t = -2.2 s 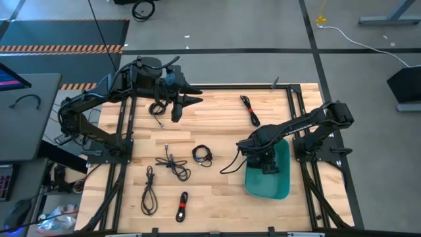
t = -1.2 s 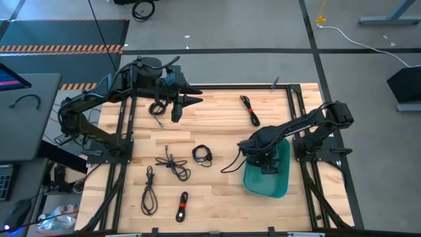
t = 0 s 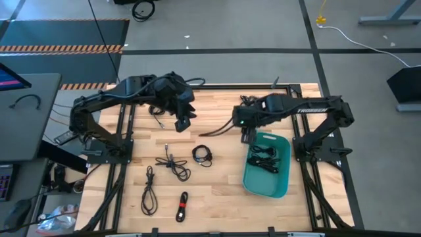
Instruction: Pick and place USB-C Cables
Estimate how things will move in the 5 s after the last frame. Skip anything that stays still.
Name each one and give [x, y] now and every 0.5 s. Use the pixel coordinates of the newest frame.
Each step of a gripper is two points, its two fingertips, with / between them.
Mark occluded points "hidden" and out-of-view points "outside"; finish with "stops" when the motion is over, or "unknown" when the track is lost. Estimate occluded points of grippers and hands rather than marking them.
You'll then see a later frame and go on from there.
teal plastic bin: [266, 165] [266, 165] [266, 165] [266, 165] [254, 162] [243, 161] [241, 163] [239, 170] stops
bundled black cable: [263, 164] [263, 164] [263, 164] [263, 164] [251, 161] [240, 160] [237, 163] [235, 170] stops
looped black cable: [263, 152] [263, 152] [263, 152] [263, 152] [253, 149] [242, 147] [237, 150] [235, 157] stops
robot's right gripper: [243, 128]/[245, 118] [260, 125]/[264, 117] [268, 137]/[270, 128] [265, 138]/[266, 132] [254, 134]/[254, 134] [241, 131]/[241, 130] [236, 136]/[236, 135] [229, 139]/[229, 139] [231, 142]/[231, 140] [232, 121]/[232, 117] [241, 108]/[245, 103]

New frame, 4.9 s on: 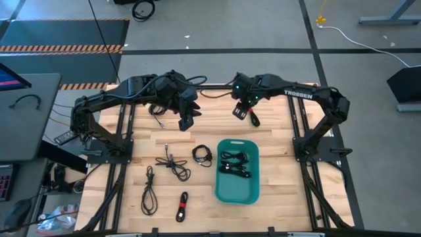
black cable with red strap: [251, 111] [251, 111] [251, 111] [251, 111] [252, 112] [253, 113] [248, 130] [241, 151] [237, 164] stops
robot's right gripper: [239, 108]/[242, 103] [249, 108]/[255, 103] [248, 113]/[253, 108] [248, 119]/[252, 115] [252, 117]/[253, 116] [254, 113]/[255, 112] [246, 135]/[247, 134] [240, 157]/[241, 156] [239, 169]/[239, 167] stops

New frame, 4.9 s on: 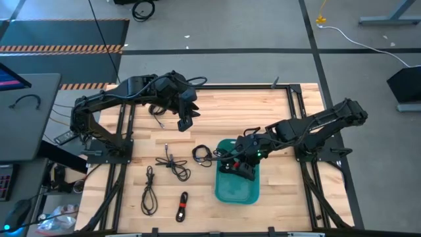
black cable with red strap: [236, 165] [244, 167] [243, 174] [240, 183] [238, 189] [238, 189] [239, 190] [240, 192] stops
robot's right gripper: [237, 169]/[237, 168] [245, 172]/[245, 170] [244, 173]/[244, 172] [242, 187]/[242, 185] [241, 193]/[241, 192] [240, 194]/[240, 192] [241, 196]/[241, 192] [243, 197]/[243, 195] [243, 197]/[242, 196] [243, 197]/[241, 192] [243, 196]/[241, 188]

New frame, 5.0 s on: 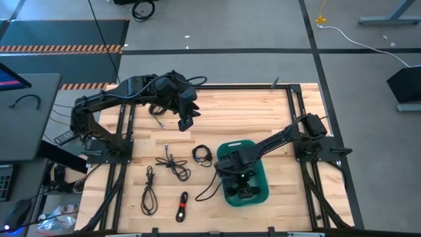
robot's left gripper: [199, 109]/[200, 114] [191, 112]/[193, 117] [165, 106]/[169, 111] [165, 121]/[169, 125] [167, 160]/[172, 163] [167, 181]/[172, 182] [155, 187]/[160, 188] [143, 183]/[153, 184] [169, 194]/[179, 194] [178, 211]/[187, 211] [181, 208]/[183, 208]
robot's right gripper: [243, 196]/[241, 188] [243, 174]/[241, 165] [249, 125]/[250, 116] [268, 100]/[274, 93] [272, 98]/[278, 90] [263, 100]/[268, 93] [260, 109]/[264, 101] [256, 112]/[260, 104] stops

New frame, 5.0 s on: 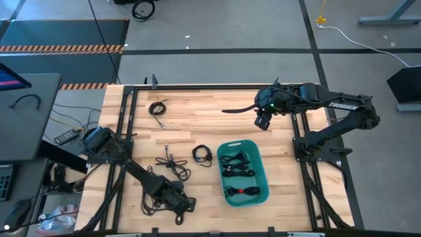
black cable with red strap: [181, 209] [188, 188] [196, 167] [201, 155] stops
robot's left gripper: [181, 208]/[183, 208] [185, 187]/[186, 188] [196, 153]/[198, 155] stops
robot's right gripper: [255, 111]/[259, 103] [254, 111]/[258, 103] [254, 110]/[258, 103] [255, 105]/[260, 98] [251, 126]/[254, 119] [247, 144]/[248, 140] [247, 141]/[248, 135] [247, 151]/[248, 143] [238, 144]/[237, 135] [245, 143]/[244, 134] [244, 143]/[243, 138]

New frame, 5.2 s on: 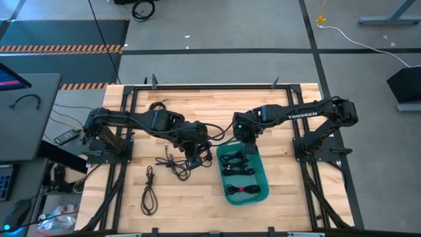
teal plastic bin: [242, 171] [224, 151] [232, 151] [236, 154] stops
bundled black cable: [238, 171] [221, 151] [229, 153] [232, 156] stops
looped black cable: [234, 159] [223, 140] [228, 140] stops
black cable with red strap: [242, 190] [219, 169] [229, 167] [235, 169] stops
black cable with red strap: [201, 153] [200, 153] [200, 153] [200, 153] [201, 151] [206, 140] [213, 140] [219, 143] [224, 147] stops
small coiled black cable: [203, 155] [195, 155] stops
robot's left gripper: [199, 151]/[199, 153] [199, 151]/[199, 153] [198, 151]/[199, 153] [198, 151]/[199, 153] [199, 150]/[199, 152] [207, 138]/[207, 140] [224, 145]/[224, 147] [222, 156]/[221, 158] [228, 156]/[227, 158] [231, 162]/[230, 164] [229, 161]/[228, 163]
robot's right gripper: [243, 141]/[242, 139] [236, 126]/[236, 126] [240, 127]/[240, 127] [239, 127]/[239, 125] [237, 117]/[238, 110] [259, 74]/[261, 71] [283, 57]/[283, 57] [290, 59]/[290, 59] [283, 63]/[283, 63] [278, 65]/[278, 65] [278, 65]/[278, 65]

